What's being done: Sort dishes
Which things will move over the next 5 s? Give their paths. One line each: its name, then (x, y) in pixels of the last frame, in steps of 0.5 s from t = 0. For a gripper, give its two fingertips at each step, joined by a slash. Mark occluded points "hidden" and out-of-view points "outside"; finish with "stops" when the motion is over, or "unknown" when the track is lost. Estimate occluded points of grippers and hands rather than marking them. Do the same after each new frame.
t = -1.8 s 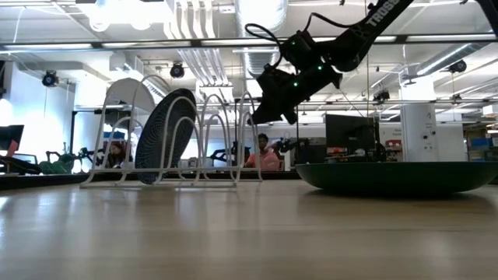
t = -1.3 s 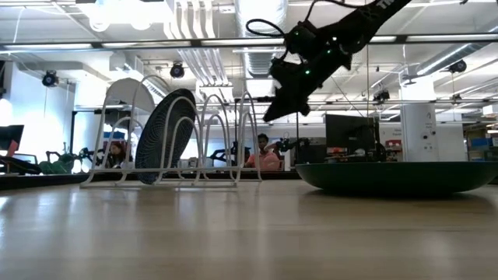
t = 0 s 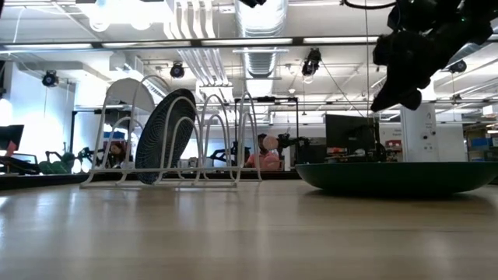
green plate: (399, 177) (399, 177) (399, 177) (399, 177) (399, 177) (400, 177) (405, 177) (412, 177) stops
robot's left gripper: (258, 9)/(266, 7) (322, 77)/(334, 74) (308, 142)/(322, 140) (301, 161)/(314, 159) (299, 161)/(311, 160) (299, 167)/(312, 166) (306, 167)/(318, 165) (307, 164)/(320, 162) (317, 135)/(330, 131) (328, 152)/(348, 151) (305, 154)/(333, 155)
robot's right gripper: (373, 110)/(373, 110) (383, 110)/(383, 110) (385, 114)/(385, 114) stops

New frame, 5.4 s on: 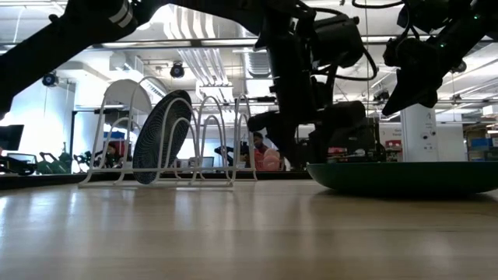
green plate: (412, 177) (416, 177) (424, 173) (400, 152) (356, 80) (306, 55) (270, 34) (244, 19) (227, 14) (208, 18) (190, 24)
robot's left gripper: (299, 168)/(321, 170) (312, 181)/(331, 181) (331, 158)/(332, 158) (317, 119)/(317, 119) (291, 42)/(291, 42) (256, 19)/(256, 19) outside outside outside outside outside

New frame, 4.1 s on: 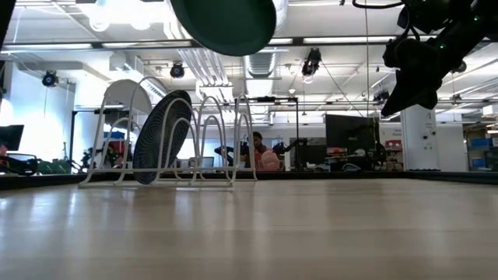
green plate: (223, 12) (205, 19) (186, 25) (170, 33) (165, 45) (167, 52) (172, 53) (179, 41) (199, 15) (233, 6) (262, 5)
robot's left gripper: outside outside outside outside (144, 4)/(144, 4) (144, 17)/(144, 17) (146, 22)/(146, 22) (146, 3)/(146, 3) outside outside outside
robot's right gripper: (384, 115)/(384, 115) (384, 115)/(384, 115) (385, 117)/(385, 117) (385, 117)/(385, 117) (382, 116)/(382, 116) (382, 116)/(382, 116) (382, 116)/(382, 116) (379, 114)/(379, 114) (348, 70)/(348, 70) (341, 10)/(338, 19) outside/(325, 14)

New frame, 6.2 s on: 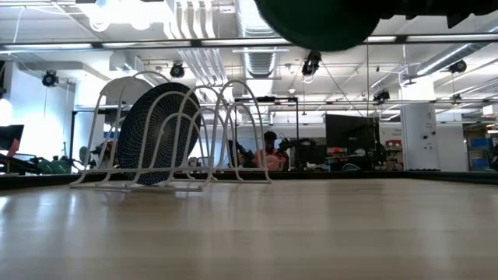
green plate: (319, 8) (316, 3) (296, 1) hidden hidden hidden (192, 5) (185, 9) (173, 15) (161, 22) (155, 32)
robot's left gripper: outside outside outside outside outside outside outside (136, 5)/(138, 4) (131, 23)/(133, 22) (129, 13)/(131, 13) (128, 21)/(130, 21)
robot's right gripper: outside outside outside outside outside outside outside/(341, 6) (334, 11)/(333, 24) (325, 26)/(325, 37) stops

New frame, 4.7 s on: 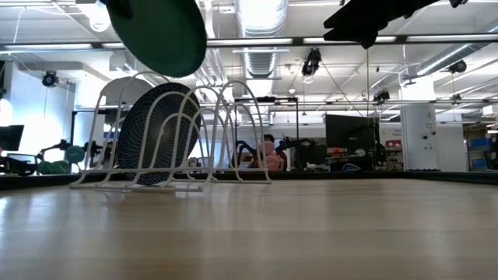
green plate: (156, 25) (153, 37) (142, 52) (97, 78) (116, 107) (138, 118) stops
robot's left gripper: (130, 18)/(132, 18) (127, 22)/(129, 22) (124, 39)/(126, 39) (125, 49)/(131, 49) (131, 53)/(137, 55) (138, 38)/(145, 39) (160, 16)/(167, 14) (176, 47)/(182, 49) (178, 54)/(179, 54) (187, 60)/(187, 60) (186, 72)/(186, 72)
robot's right gripper: (326, 27)/(325, 38) (326, 31)/(326, 42) (326, 31)/(326, 42) (326, 32)/(326, 43) (327, 32)/(326, 43) (327, 33)/(326, 44) (331, 44)/(329, 54) (332, 43)/(330, 54) (334, 48)/(332, 59) stops

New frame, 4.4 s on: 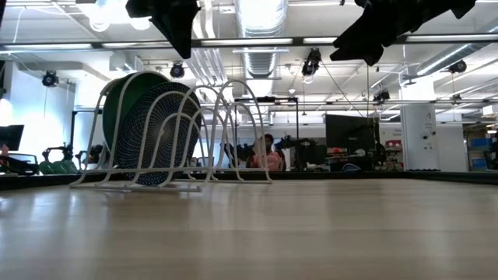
robot's left gripper: (187, 60)/(187, 60) (186, 71)/(186, 71) (180, 80)/(180, 80) (177, 84)/(177, 84) (177, 81)/(177, 81) (176, 83)/(176, 83) (182, 67)/(182, 67) (241, 16)/(241, 16) (261, 24)/(261, 24) (292, 21)/(292, 21) (299, 23)/(299, 23)
robot's right gripper: (335, 47)/(332, 58) (335, 47)/(332, 58) (335, 47)/(332, 58) (335, 47)/(332, 58) (335, 47)/(332, 58) (335, 47)/(332, 58) (344, 52)/(341, 64) (409, 62)/(402, 83) outside/(491, 77) outside outside

